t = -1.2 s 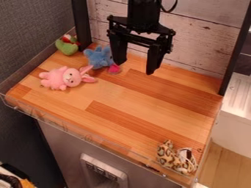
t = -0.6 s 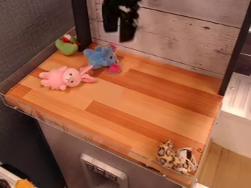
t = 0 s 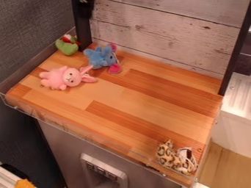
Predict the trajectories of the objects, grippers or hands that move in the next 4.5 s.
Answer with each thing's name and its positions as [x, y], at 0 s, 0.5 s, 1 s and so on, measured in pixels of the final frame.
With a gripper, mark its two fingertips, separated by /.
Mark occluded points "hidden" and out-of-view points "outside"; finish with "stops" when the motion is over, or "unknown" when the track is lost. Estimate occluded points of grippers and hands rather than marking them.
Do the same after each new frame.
black robot gripper: [82, 11]/[86, 18] [85, 5]/[89, 12] [88, 8]/[91, 16] [87, 7]/[90, 14] [87, 10]/[90, 18] [89, 24]/[91, 32] [91, 38]/[93, 47] [93, 49]/[94, 58] [93, 49]/[94, 55] [93, 49]/[94, 53]

